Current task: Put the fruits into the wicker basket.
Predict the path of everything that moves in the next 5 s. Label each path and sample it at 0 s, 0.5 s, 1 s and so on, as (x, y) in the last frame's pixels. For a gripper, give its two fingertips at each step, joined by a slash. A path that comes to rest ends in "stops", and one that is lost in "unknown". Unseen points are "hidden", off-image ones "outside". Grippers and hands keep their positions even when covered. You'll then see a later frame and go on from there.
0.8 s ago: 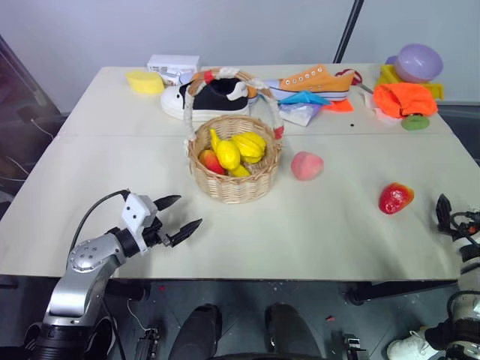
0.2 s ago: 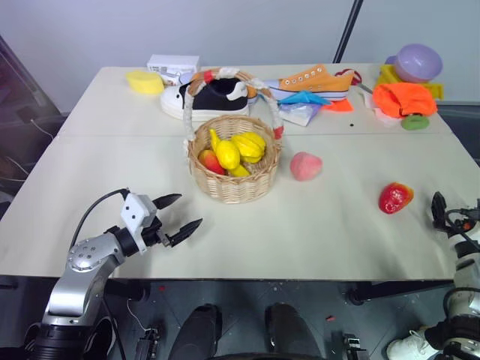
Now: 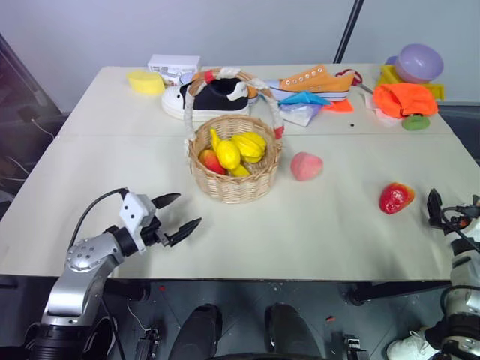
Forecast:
red-yellow mango: (396, 198) (400, 200) (396, 198) (396, 198) (396, 199) (397, 198) (375, 182) (287, 162) (221, 153) (233, 169) (239, 176)
left gripper: (181, 194)/(202, 218) (183, 190)/(203, 217) (203, 187)/(218, 222) (206, 187)/(222, 222) (208, 188)/(224, 222) (208, 191)/(224, 227) (198, 190)/(214, 224) (181, 185)/(200, 215) (171, 184)/(193, 211) (181, 186)/(201, 217) (190, 187)/(208, 219)
right gripper: (433, 188)/(477, 195) (423, 181)/(468, 186) (389, 193)/(428, 196) (385, 187)/(422, 191) (380, 187)/(416, 189) (383, 190)/(412, 187) (361, 176)/(388, 171) (273, 161)/(298, 148) (204, 150)/(228, 124) (263, 179)/(287, 156) (291, 174)/(318, 156)

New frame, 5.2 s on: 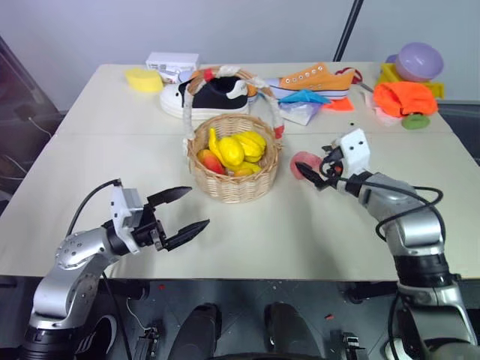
pink peach: (306, 166) (307, 164) (309, 174) (291, 165) (266, 165) (241, 165) (231, 159) (247, 149) (329, 156) (411, 164) (410, 165)
wicker basket: (234, 151) (234, 151) (233, 151) (230, 151) (232, 151) (234, 151) (237, 147) (256, 142) (339, 153) (421, 165) (421, 166)
red-yellow mango: (211, 162) (211, 162) (209, 162) (207, 162) (209, 162) (210, 161) (213, 156) (234, 146) (318, 151) (401, 156) (401, 157)
yellow lemon: (231, 151) (231, 151) (230, 151) (227, 151) (228, 150) (229, 149) (232, 144) (255, 137) (343, 147) (431, 157) (428, 157)
yellow banana: (227, 157) (227, 157) (226, 157) (223, 157) (226, 157) (228, 157) (231, 152) (253, 144) (338, 153) (422, 162) (421, 163)
yellow starfruit: (249, 146) (249, 146) (248, 145) (245, 145) (247, 145) (249, 145) (252, 144) (276, 144) (363, 159) (451, 174) (449, 174)
left gripper: (193, 187)/(210, 220) (190, 193)/(209, 223) (183, 191)/(203, 220) (173, 185)/(194, 213) (177, 184)/(197, 211) (181, 182)/(201, 210) (182, 181)/(203, 209) (184, 179)/(205, 206) (198, 171)/(216, 198) (212, 164)/(227, 191) (199, 167)/(216, 191)
right gripper: (295, 163)/(322, 147) (292, 166)/(317, 152) (295, 181)/(319, 163) (280, 174)/(305, 152) (274, 156)/(302, 138) (267, 139)/(298, 123) (268, 126)/(292, 116) (298, 123)/(307, 121) (387, 137)/(393, 135) (475, 151)/(478, 148) (468, 147)/(478, 154)

